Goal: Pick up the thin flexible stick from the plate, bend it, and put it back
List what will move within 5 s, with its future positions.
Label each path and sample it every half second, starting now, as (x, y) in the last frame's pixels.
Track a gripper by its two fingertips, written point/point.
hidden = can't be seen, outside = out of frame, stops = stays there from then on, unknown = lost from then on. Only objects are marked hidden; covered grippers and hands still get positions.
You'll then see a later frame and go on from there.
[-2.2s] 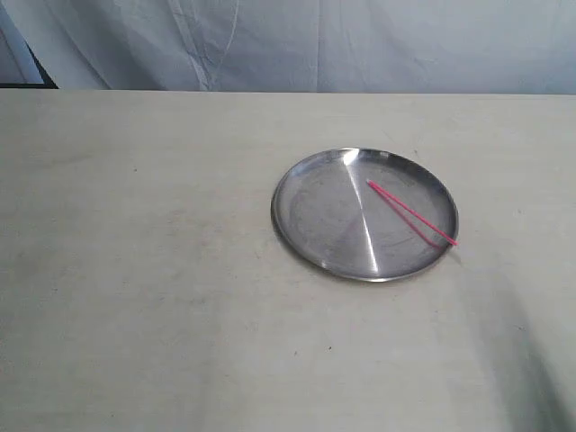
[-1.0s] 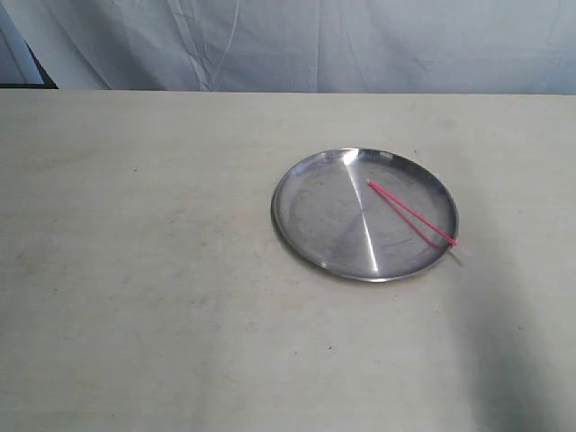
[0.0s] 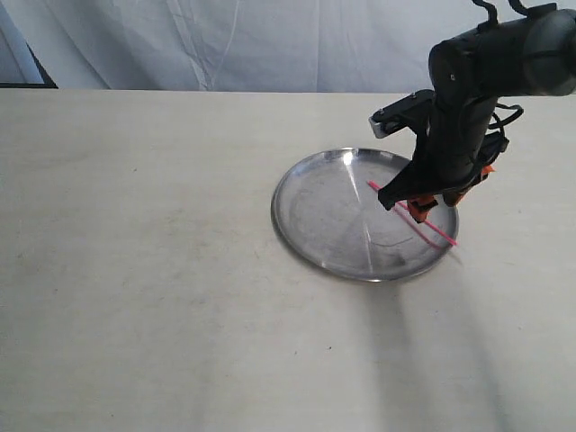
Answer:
thin pink flexible stick: (414, 214) (413, 215) (411, 203) (422, 126) (435, 171) (455, 195) (461, 207) (444, 223) (426, 228) (401, 214) (372, 233)
robot's left gripper: outside outside outside outside outside outside outside (37, 107)/(37, 108) (192, 106)/(191, 106) (271, 152)/(270, 157) (328, 170)/(347, 161)
robot's right gripper: (419, 219)/(452, 200) (420, 240)/(451, 221) (430, 240)/(433, 238) (431, 149)/(435, 148) (443, 208)/(447, 207) (454, 240)/(459, 238) (460, 261)/(464, 260) (421, 269)/(425, 267) (409, 281)/(412, 278) (368, 280)/(370, 277) (350, 302)/(352, 300)

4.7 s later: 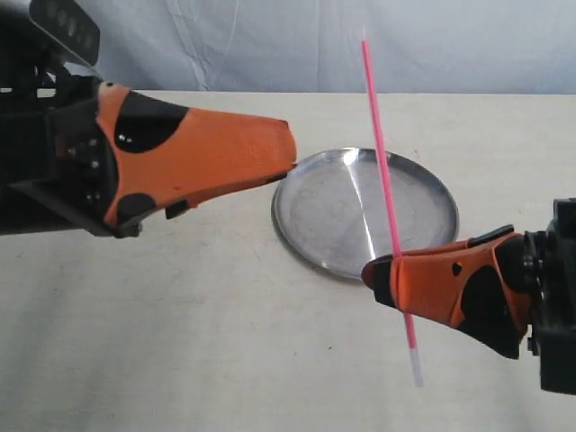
thin pink flexible stick: (392, 209) (359, 248) (358, 241) (360, 206) (362, 171) (365, 195) (364, 238) (367, 240) (363, 232) (354, 212) (358, 190)
robot's left gripper: (295, 155)/(305, 147) (347, 161)/(377, 159) (400, 140)/(402, 140) (401, 141)/(403, 142) (408, 83)/(410, 84) (406, 108)/(408, 109) (374, 190)/(376, 192) (440, 107)/(442, 108) (422, 176)/(424, 178) (389, 187)/(391, 189) (406, 164)/(407, 166)
robot's right gripper: (366, 282)/(368, 280) (343, 313)/(345, 311) (337, 318)/(339, 316) (336, 326)/(366, 296) (339, 290)/(365, 274) (343, 306)/(345, 305) (367, 288)/(368, 286) (377, 337)/(378, 335) (403, 293)/(404, 292) (344, 297)/(344, 295) (378, 285)/(379, 284)

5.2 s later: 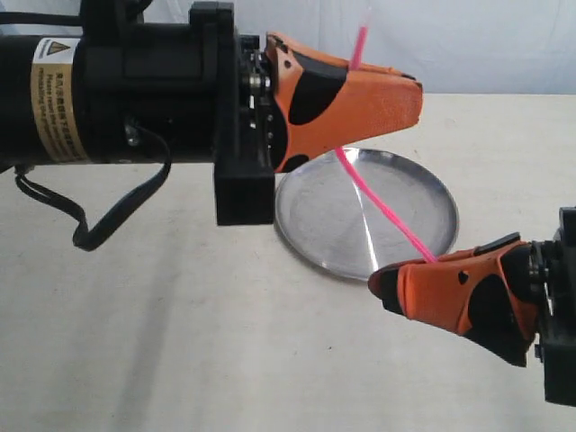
thin pink flexible stick: (359, 182) (341, 198) (327, 210) (330, 203) (360, 177) (405, 158) (397, 140) (400, 155) (363, 135) (367, 135) (367, 210)
robot's left gripper: (426, 98)/(428, 99) (446, 98)/(447, 100) (445, 62)/(457, 75) (448, 83)/(449, 84) (368, 42)/(421, 77) (346, 67)/(400, 92) (412, 69)/(416, 70) (413, 102)/(416, 104) (380, 128)/(383, 131) (411, 69)/(413, 71) (384, 169)/(386, 172)
robot's right gripper: (375, 293)/(376, 292) (372, 315)/(373, 314) (376, 345)/(377, 343) (376, 315)/(377, 313) (397, 268)/(398, 268) (410, 248)/(411, 248) (386, 259)/(387, 258) (423, 240)/(424, 239) (345, 248)/(346, 247) (346, 255)/(347, 254) (392, 264)/(393, 263)

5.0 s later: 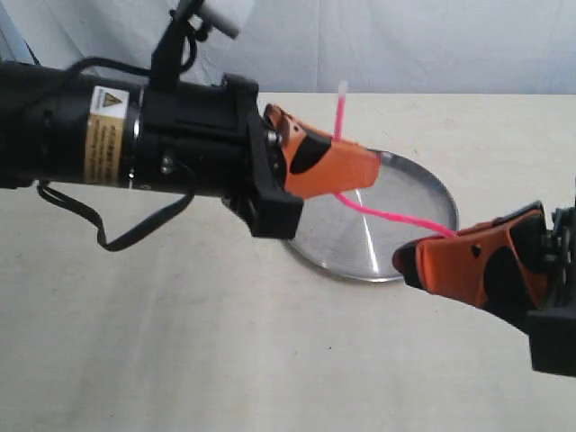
thin pink flexible stick: (367, 210) (343, 151) (346, 180) (345, 194) (350, 224) (344, 232) (333, 228) (337, 224) (339, 221) (338, 200) (335, 171)
robot's left gripper: (384, 169)/(386, 172) (400, 87)/(402, 89) (363, 173)/(365, 174) (349, 118)/(350, 120) (365, 170)/(366, 172) (372, 172)/(373, 174) (372, 172)/(374, 175) (378, 164)/(380, 166) (385, 162)/(386, 164) (399, 140)/(401, 142) (372, 129)/(380, 136)
robot's right gripper: (392, 264)/(393, 263) (320, 284)/(321, 284) (384, 263)/(385, 262) (300, 286)/(301, 285) (380, 313)/(381, 312) (361, 294)/(406, 253) (329, 292)/(334, 289) (338, 295)/(341, 292) (343, 295)/(347, 292) (322, 292)/(363, 258) (323, 292)/(325, 291)

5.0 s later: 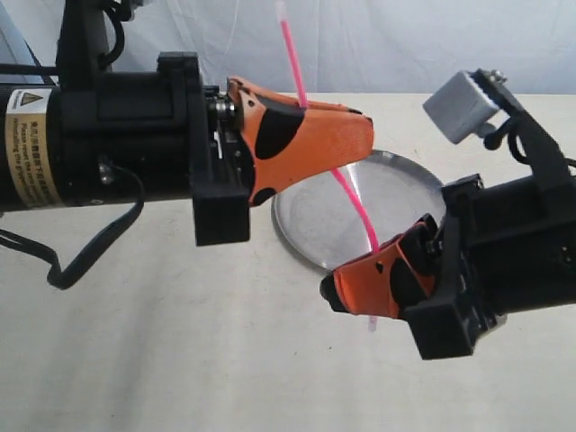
thin pink flexible stick: (335, 171) (372, 166) (369, 205) (367, 222) (366, 233) (363, 243) (352, 247) (333, 224) (315, 211) (307, 233) (340, 205)
robot's left gripper: (372, 129)/(380, 136) (361, 68)/(394, 81) (365, 78)/(397, 97) (381, 91)/(412, 105) (402, 103)/(437, 124) (406, 118)/(409, 120) (387, 168)/(390, 173) (376, 71)/(380, 76) (361, 172)/(363, 178) (330, 162)/(332, 167) (343, 134)/(374, 197)
robot's right gripper: (323, 292)/(325, 291) (321, 311)/(322, 310) (325, 354)/(326, 352) (303, 383)/(304, 380) (327, 386)/(328, 383) (323, 400)/(324, 397) (382, 352)/(383, 350) (275, 317)/(276, 316) (342, 244)/(343, 243) (318, 295)/(319, 294) (342, 285)/(343, 284)

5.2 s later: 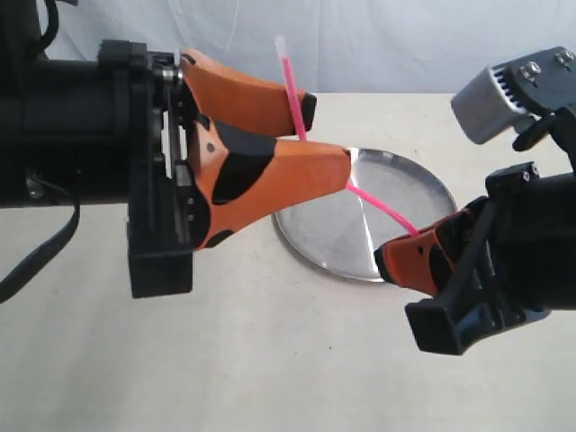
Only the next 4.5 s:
thin pink flexible stick: (356, 191) (369, 200) (383, 209) (379, 216) (364, 223) (351, 228) stops
robot's left gripper: (325, 107)/(360, 169) outside/(259, 28) outside (179, 24)/(179, 25) (176, 20)/(176, 20) (175, 19)/(176, 20) (175, 19)/(176, 20) (176, 20)/(176, 20) (176, 20)/(176, 21) (171, 11)/(171, 12)
robot's right gripper: (374, 268)/(375, 267) (408, 265)/(409, 264) (411, 263)/(412, 263) (382, 239)/(399, 232) (397, 184)/(399, 184) (503, 100)/(503, 100) (535, 78)/(536, 78) outside outside outside

